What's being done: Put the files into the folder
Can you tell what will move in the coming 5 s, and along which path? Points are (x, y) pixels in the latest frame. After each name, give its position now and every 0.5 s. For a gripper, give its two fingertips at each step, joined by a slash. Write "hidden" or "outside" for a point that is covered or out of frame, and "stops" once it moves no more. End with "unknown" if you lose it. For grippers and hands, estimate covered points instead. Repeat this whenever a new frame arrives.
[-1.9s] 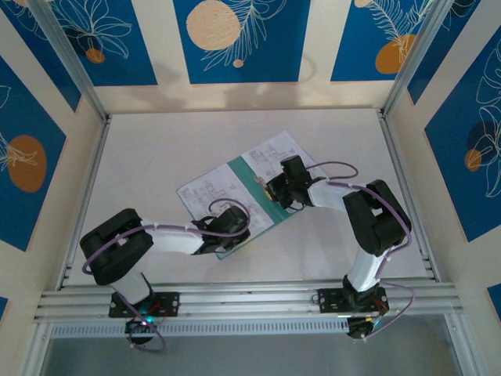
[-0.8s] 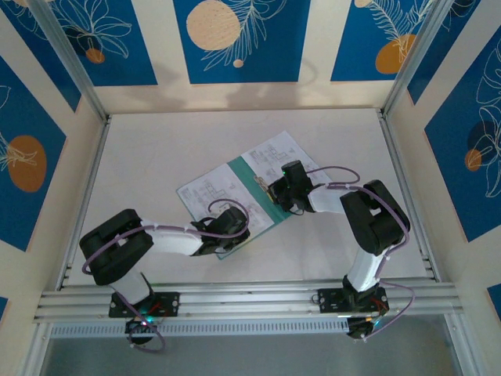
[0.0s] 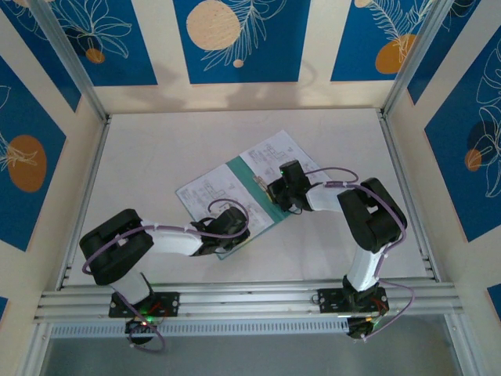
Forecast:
green folder: (250, 192) (250, 192) (253, 192) (253, 192) (253, 194) (256, 196) (260, 199) stops
white printed sheet: (283, 168) (282, 168) (286, 169) (286, 169) (287, 175) (291, 183) (297, 192) (300, 197) stops
robot's left gripper: (246, 233)/(246, 233) (246, 233)/(246, 233) (245, 232)/(245, 232) (244, 232)/(244, 232) (236, 231)/(236, 231) (224, 225)/(224, 225) (224, 230)/(224, 230) (208, 228)/(214, 226) (185, 231)/(196, 225) (184, 234)/(197, 230) (188, 234)/(199, 229)
robot's right gripper: (270, 194)/(270, 195) (269, 195)/(269, 195) (269, 194)/(270, 196) (271, 190)/(275, 195) (275, 206)/(276, 206) (273, 219)/(273, 220) (277, 222)/(278, 222) (273, 222)/(275, 223) (268, 229)/(270, 230) stops

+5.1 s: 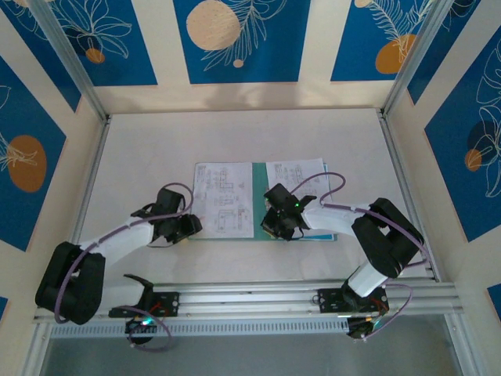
white printed sheet: (300, 197) (301, 197) (301, 197) (303, 198) (304, 198) (304, 198) (304, 198) (304, 198) (302, 198) (296, 198) (290, 199)
robot's left gripper: (189, 234)/(200, 229) (191, 232)/(200, 226) (192, 228)/(199, 221) (193, 222)/(200, 216) (195, 217)/(201, 211) (197, 215)/(202, 209) (200, 213)/(205, 205) (212, 209)/(216, 203) (220, 204)/(220, 204) (198, 215)/(198, 215) (208, 219)/(208, 219)
robot's right gripper: (268, 230)/(269, 231) (269, 230)/(270, 231) (269, 229)/(270, 230) (268, 229)/(269, 230) (268, 229)/(269, 229) (268, 229)/(269, 229) (267, 228)/(268, 228) (267, 227)/(268, 228) (265, 224)/(268, 226) (281, 203)/(287, 208) (288, 231)/(292, 234)

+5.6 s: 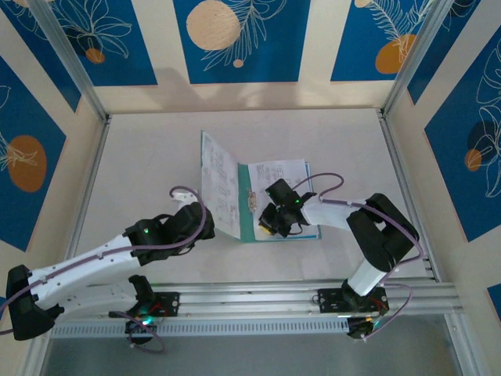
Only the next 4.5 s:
green folder: (257, 196) (258, 196) (263, 196) (276, 193) (279, 202) stops
robot's left gripper: (210, 219)/(210, 219) (211, 220)/(211, 220) (218, 217)/(218, 217) (274, 219)/(298, 227) (280, 222)/(307, 227) (186, 198)/(215, 193) (138, 204)/(169, 203) (135, 197)/(165, 196) (147, 187)/(175, 188) (146, 179)/(174, 180)
robot's right gripper: (263, 227)/(264, 228) (267, 229)/(269, 230) (274, 220)/(279, 223) (334, 203)/(341, 211) (343, 194)/(364, 216) (341, 182)/(364, 199) (324, 195)/(350, 199) (322, 182)/(347, 184) (322, 169)/(348, 171) (322, 171)/(348, 173)

